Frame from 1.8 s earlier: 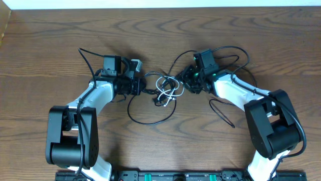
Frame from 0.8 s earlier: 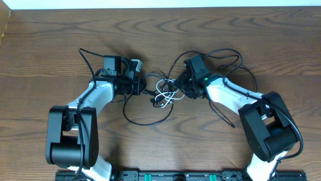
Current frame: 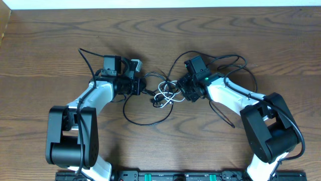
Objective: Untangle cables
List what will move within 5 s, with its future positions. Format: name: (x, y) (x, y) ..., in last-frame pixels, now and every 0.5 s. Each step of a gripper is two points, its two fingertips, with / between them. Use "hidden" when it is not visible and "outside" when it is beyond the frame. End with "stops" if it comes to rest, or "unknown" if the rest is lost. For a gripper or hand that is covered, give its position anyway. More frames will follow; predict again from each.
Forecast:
white cable: (169, 94) (168, 94) (167, 95) (167, 95) (169, 92) (172, 89) (183, 93) (208, 100) (237, 109) (270, 123) (302, 138)
short black cable: (148, 101) (148, 101) (148, 101) (147, 101) (149, 98) (153, 95) (154, 95) (157, 97) (158, 99) (155, 100) (152, 101)
robot's left gripper: (145, 85)/(145, 85) (145, 85)/(145, 85) (144, 85)/(145, 85) (145, 85)/(145, 85) (145, 85)/(145, 85) (144, 85)/(145, 85) (142, 85)/(143, 85) (141, 85)/(141, 86) (141, 86)/(141, 86) (136, 87)/(137, 87) (129, 88)/(130, 88)
robot's right gripper: (177, 86)/(182, 92) (177, 83)/(182, 94) (181, 90)/(183, 96) (177, 92)/(177, 92) (174, 75)/(174, 75) (181, 70)/(181, 70) (215, 87)/(215, 87) (253, 97)/(253, 97) (302, 109)/(302, 109) outside outside

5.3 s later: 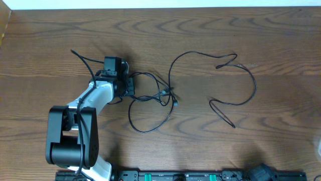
white cable: (319, 146) (300, 115) (280, 84) (285, 73) (311, 84) (309, 84) (307, 83) (304, 97) stops
robot's right gripper: outside outside (317, 65)/(317, 65) outside outside outside outside outside (310, 78)/outside (306, 78)/outside (304, 71)/outside

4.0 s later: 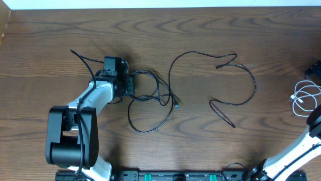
long black cable: (202, 84) (202, 84) (202, 84) (202, 84) (202, 84) (202, 84) (202, 84) (200, 85) (194, 85) (187, 86) (185, 87)
robot's right gripper: (310, 78)/outside (306, 78)/outside (304, 71)/outside (294, 63)/(316, 75) (290, 84)/(310, 93) (298, 86)/(316, 101) (300, 68)/(319, 84) (254, 64)/(275, 74) (215, 82)/(235, 85) (200, 82)/(220, 82) (192, 74)/(214, 73)

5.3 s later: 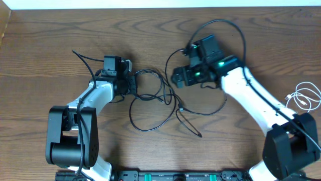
long black cable: (185, 87) (186, 88) (187, 88) (187, 87) (187, 85) (193, 85) (199, 86) (205, 83) (205, 79) (200, 78) (197, 79)
short black cable: (153, 101) (153, 101) (153, 101) (153, 98) (152, 96) (154, 95) (157, 96) (160, 97) (162, 94) (164, 93) (165, 93)
robot's left gripper: (134, 86)/(135, 86) (134, 86)/(135, 86) (131, 86)/(138, 85) (134, 86)/(137, 86) (134, 86)/(136, 86) (134, 86)/(136, 86) (134, 86)/(142, 85) (132, 87)/(143, 86) (135, 84)/(149, 84) (137, 83)/(148, 84) (143, 85)/(152, 86)
robot's right gripper: (172, 79)/(193, 74) (156, 84)/(172, 80) (163, 85)/(163, 85) (164, 71)/(164, 71) (173, 61)/(173, 61) (215, 54)/(215, 54) (255, 62)/(255, 62) (260, 53)/(260, 53) (258, 37)/(258, 37) (221, 37)/(221, 37) (216, 39)/(216, 39)

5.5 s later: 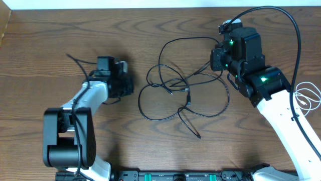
long black cable: (197, 80) (196, 82) (193, 83) (191, 83) (194, 79) (206, 74) (232, 74) (222, 77) (197, 79) (186, 80) (186, 80)
short black cable: (165, 93) (164, 93) (164, 93) (163, 93) (155, 93) (146, 92) (149, 90) (147, 90) (146, 87) (146, 86) (148, 86)
robot's left gripper: (130, 88)/(131, 87) (136, 86)/(146, 85) (140, 85)/(155, 87) (142, 83)/(152, 84) (130, 86)/(131, 86) (123, 87)/(124, 87) (120, 88)/(121, 88) (112, 90)/(113, 90) (112, 90)/(113, 89) (115, 89)/(116, 88) (122, 84)/(123, 84)
robot's right gripper: (217, 47)/(217, 47) (216, 51)/(216, 51) (205, 57)/(205, 57) (199, 59)/(199, 59) (199, 50)/(199, 50) (244, 29)/(244, 29) outside (304, 40)/(304, 40) (233, 45)/(238, 46) (192, 65)/(214, 63) (185, 86)/(193, 86)

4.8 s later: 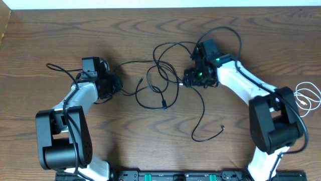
long black cable: (186, 80) (186, 80) (183, 76) stops
short black cable: (147, 86) (149, 86) (154, 78) (139, 74) (107, 66) (109, 79) (112, 92) (113, 99) (112, 98) stops
robot's left gripper: (119, 85)/(120, 84) (122, 84)/(123, 83) (124, 53)/(125, 53) (110, 62)/(111, 62) (42, 59)/(43, 59) (61, 79)/(62, 79) (103, 99)/(104, 98) (116, 115)/(127, 110) (107, 96)/(125, 88) (107, 84)/(123, 76) (115, 77)/(131, 70)
robot's right gripper: (184, 81)/(198, 80) (186, 90)/(194, 89) (192, 85)/(192, 85) (194, 83)/(194, 83) stops

